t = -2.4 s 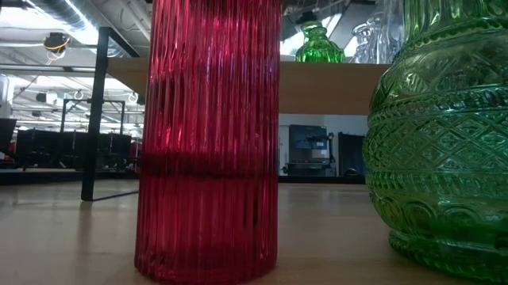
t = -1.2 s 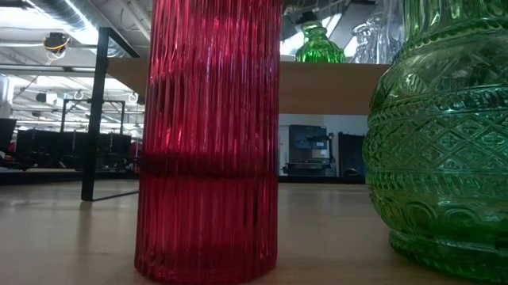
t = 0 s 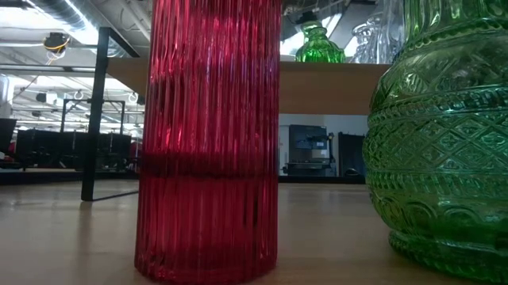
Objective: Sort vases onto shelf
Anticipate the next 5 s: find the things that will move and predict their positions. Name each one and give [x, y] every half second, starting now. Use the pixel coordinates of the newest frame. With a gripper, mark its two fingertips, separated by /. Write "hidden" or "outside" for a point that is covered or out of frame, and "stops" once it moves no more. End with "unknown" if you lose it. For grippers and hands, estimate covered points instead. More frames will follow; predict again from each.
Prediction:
tall red ribbed vase: [210, 139] [210, 139] [210, 139] [211, 139] [211, 139] [212, 139] [196, 114] [155, 53] [128, 6] [149, 13] [162, 28]

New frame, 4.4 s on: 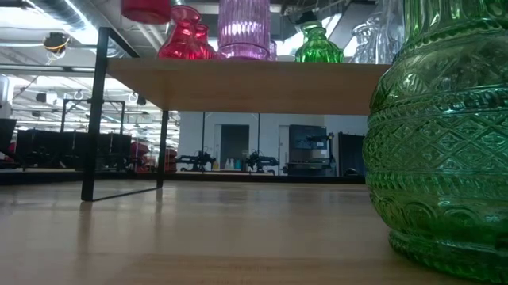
tall red ribbed vase: [146, 9] [161, 28] [165, 28] [166, 28] [164, 28] [163, 28] [136, 69] [93, 137] [87, 181] [134, 187] [182, 194]

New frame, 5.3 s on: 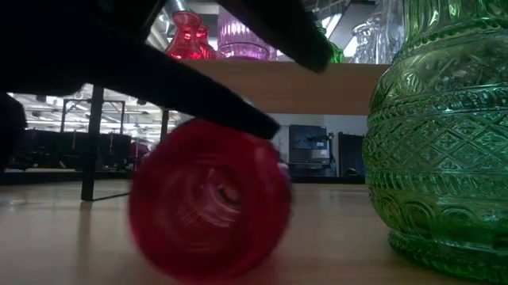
tall red ribbed vase: [210, 198] [166, 190] [141, 186] [146, 187] [161, 188] [211, 194] [217, 196] [256, 192] [253, 193] [258, 192] [268, 192]
black robot gripper: [275, 131]/[324, 66] outside outside outside outside [132, 154]/[168, 73] [141, 165]/[182, 70] [114, 62]/[170, 38] outside outside [231, 47]/[304, 40]

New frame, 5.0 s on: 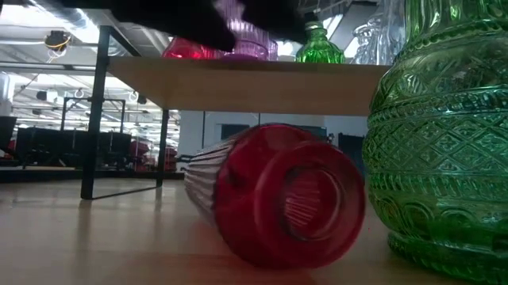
tall red ribbed vase: [268, 192] [245, 192] [241, 187] [225, 162] [275, 69] hidden hidden [151, 2] hidden hidden hidden
large green patterned vase: [446, 141] [446, 141] [446, 141] [450, 142] [467, 144] stops
black robot gripper: [231, 47]/[304, 40] [142, 152]/[264, 127] [169, 202]/[266, 169] [162, 209]/[234, 176] [229, 111]/[266, 84] outside outside outside outside outside outside

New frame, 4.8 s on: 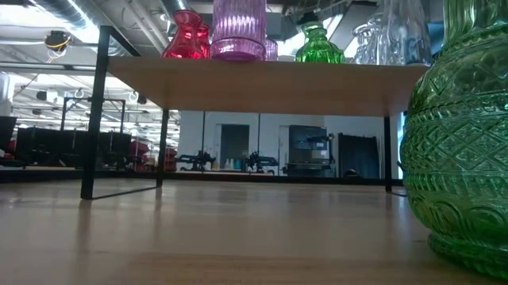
tall red ribbed vase: hidden hidden hidden hidden hidden hidden [171, 10] [175, 22] [169, 26] [166, 27] [159, 27]
purple ribbed vase: [239, 29] [239, 29] [239, 29] [243, 29] [250, 30] [257, 30] stops

